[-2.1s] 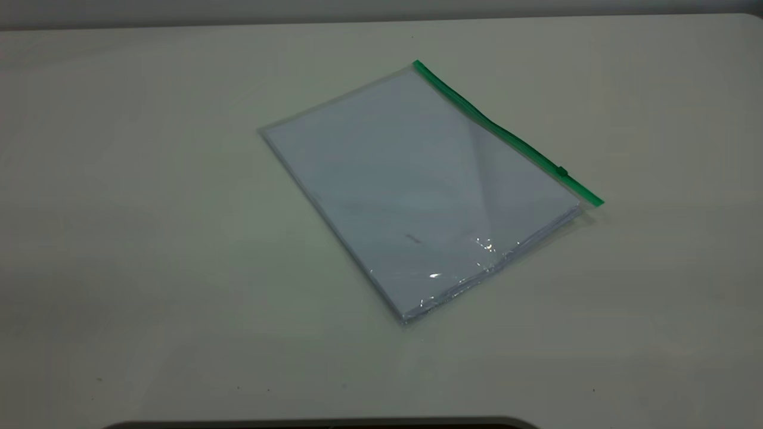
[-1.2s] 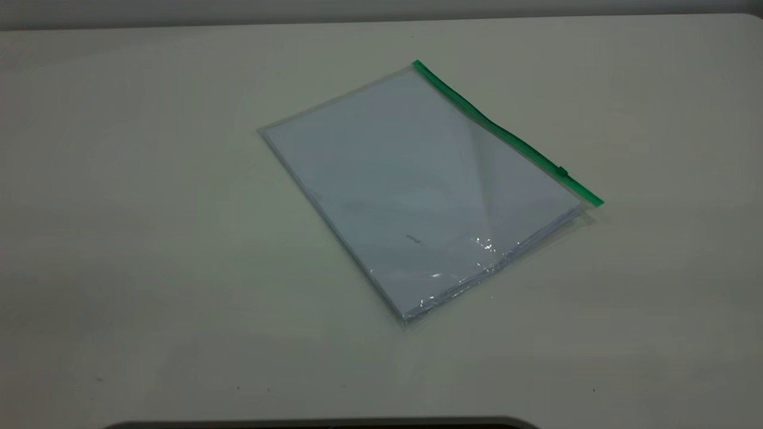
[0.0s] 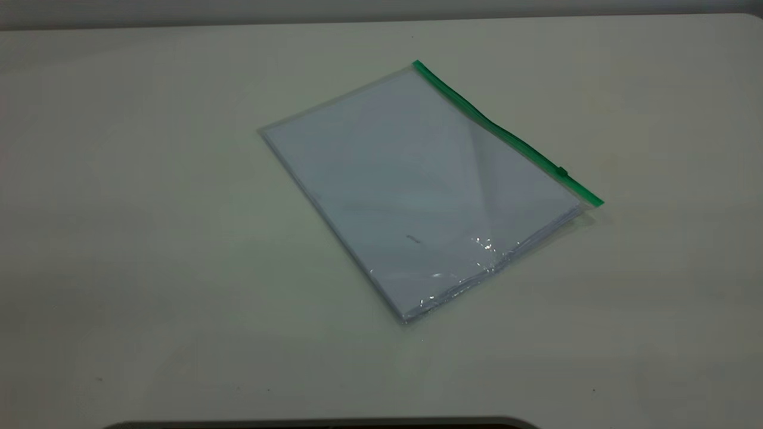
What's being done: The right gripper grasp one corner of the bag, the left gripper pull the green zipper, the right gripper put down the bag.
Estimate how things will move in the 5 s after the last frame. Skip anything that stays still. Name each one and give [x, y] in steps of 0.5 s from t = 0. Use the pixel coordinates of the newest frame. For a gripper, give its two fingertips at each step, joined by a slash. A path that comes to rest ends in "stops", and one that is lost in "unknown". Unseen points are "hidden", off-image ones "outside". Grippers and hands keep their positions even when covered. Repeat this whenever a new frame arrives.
robot's right gripper: outside outside outside outside [671, 71]/[721, 96] [599, 123]/[638, 147] [571, 168]/[604, 195] [558, 222]/[590, 245] [546, 204]/[571, 223] [552, 207]/[566, 218] [550, 198]/[556, 202]

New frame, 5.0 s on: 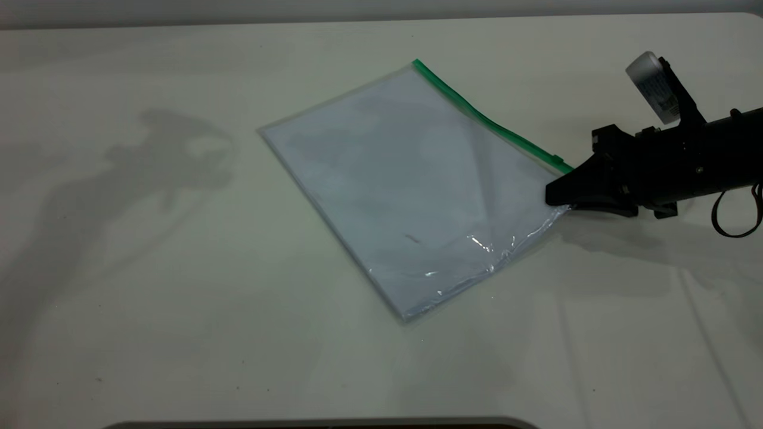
clear bag with green zipper: [421, 184] [427, 162] [423, 141] [375, 136] [370, 120] [370, 125] [361, 155] [352, 185] [366, 180] [361, 169] [359, 166]
robot's left gripper: outside outside outside outside outside/[377, 12] outside outside/[335, 11] outside/[334, 12] outside outside/[389, 10] [401, 9]/[398, 27]
robot's right gripper: [550, 197]/[553, 200] [555, 142]/[556, 143] [523, 86]/[525, 86] [472, 81]/[473, 81] [465, 52]/[467, 51] [467, 53]/[469, 52] [469, 73]/[470, 72] [435, 88]/[435, 87] [444, 62]/[445, 60] [434, 49]/[435, 48] [427, 45]/[428, 44]

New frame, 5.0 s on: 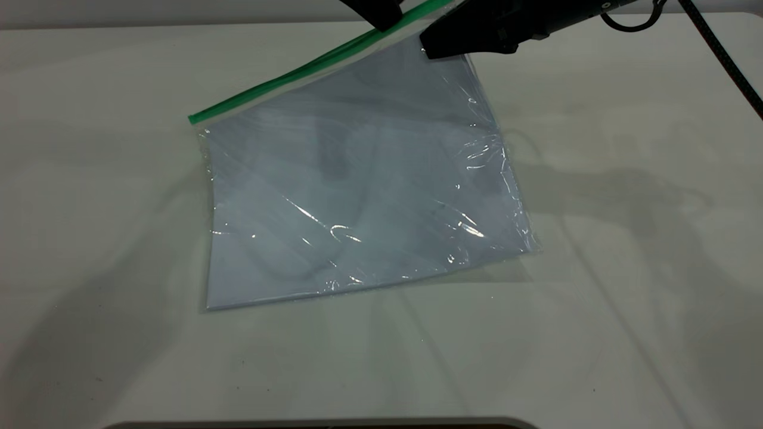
clear bag with green zipper: [359, 166] [359, 166] [359, 166] [362, 161] [376, 141] [384, 129] [387, 120] [389, 116] [391, 116] [396, 127] [407, 174]
robot's left gripper: [400, 7]/[397, 25] [407, 17]/[404, 30] [407, 23]/[406, 26] [401, 28]/[401, 31] [376, 22]/[376, 24] [328, 26]/[328, 29] [270, 34]/[271, 36] [235, 33]/[236, 36] [220, 40]/[221, 43] [226, 35]/[228, 40] [223, 5]/[236, 13]
robot's right gripper: [427, 45]/[428, 44] [427, 45]/[427, 44] [426, 44]/[427, 43] [427, 43]/[428, 42] [465, 14]/[465, 14] [497, 2]/[498, 1] [505, 2]/[506, 1] outside outside [513, 1]/outside outside

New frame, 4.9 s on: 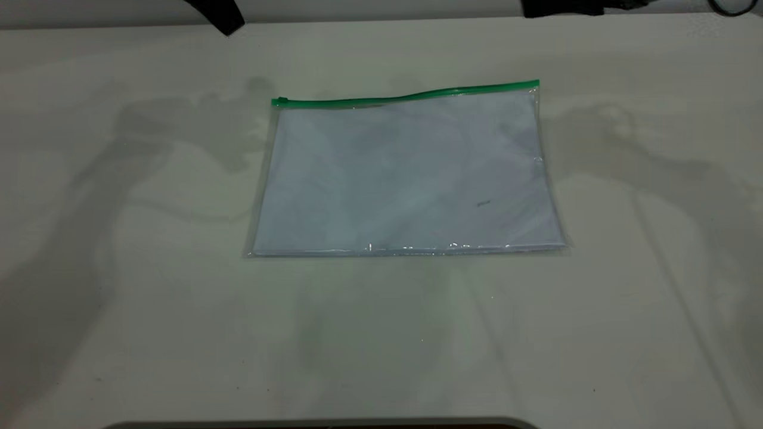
robot's left gripper: [231, 20]/[239, 30] outside outside outside outside outside outside outside outside outside outside
robot's right gripper: [522, 7]/[549, 3] outside outside outside outside outside outside outside outside stops

